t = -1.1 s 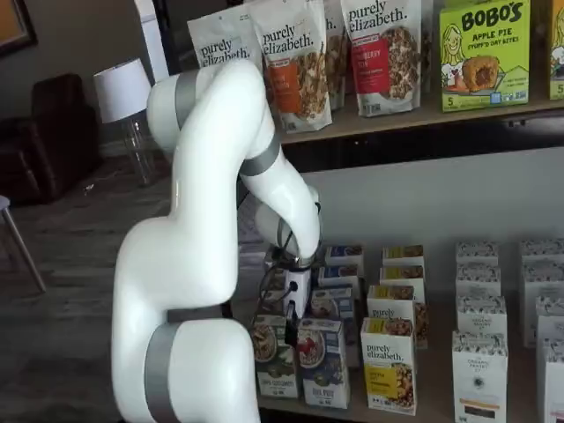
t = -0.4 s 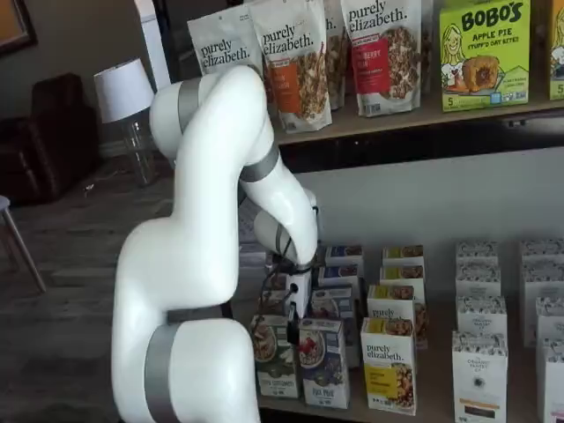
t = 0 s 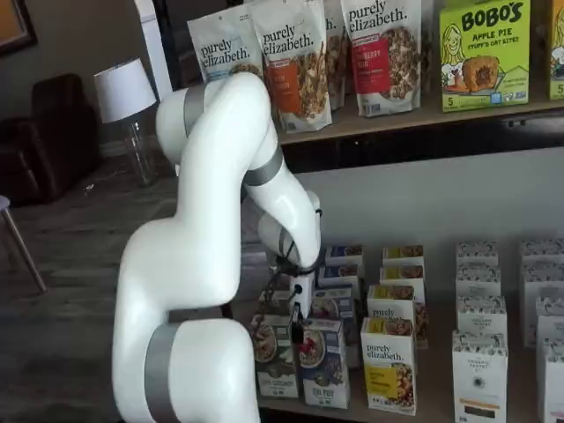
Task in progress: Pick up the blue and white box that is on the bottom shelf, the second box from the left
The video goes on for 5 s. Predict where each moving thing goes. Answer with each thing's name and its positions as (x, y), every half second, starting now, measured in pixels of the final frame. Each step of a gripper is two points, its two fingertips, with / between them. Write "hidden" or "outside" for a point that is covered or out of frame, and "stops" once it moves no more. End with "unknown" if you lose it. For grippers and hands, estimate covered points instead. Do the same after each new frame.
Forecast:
gripper: (298, 338)/(305, 311) (304, 337)/(311, 309) (310, 338)/(316, 311) (315, 343)/(320, 316) (316, 346)/(321, 320) (316, 348)/(322, 321) (317, 347)/(322, 323) (319, 346)/(323, 325) (320, 346)/(324, 325) (320, 344)/(323, 329) (319, 345)/(322, 330)

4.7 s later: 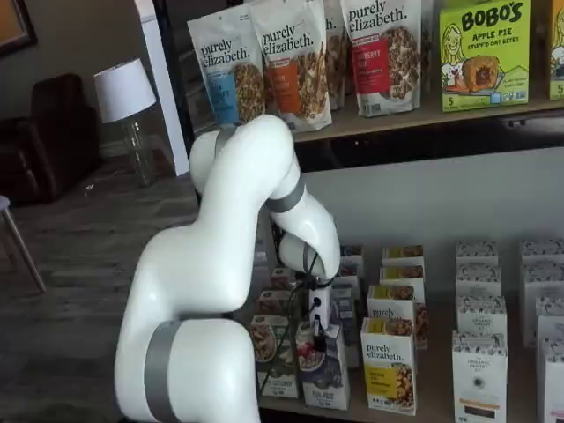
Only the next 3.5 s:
blue and white cereal box: (323, 366) (321, 367) (314, 371) (308, 376) (301, 381) (296, 376) (292, 367) (290, 359)
gripper: (320, 345)/(323, 329) (317, 345)/(321, 330) (311, 349)/(315, 333) (301, 354)/(305, 338) (294, 358)/(298, 341) (288, 355)/(292, 339) (284, 344)/(289, 328) (281, 331)/(287, 314)

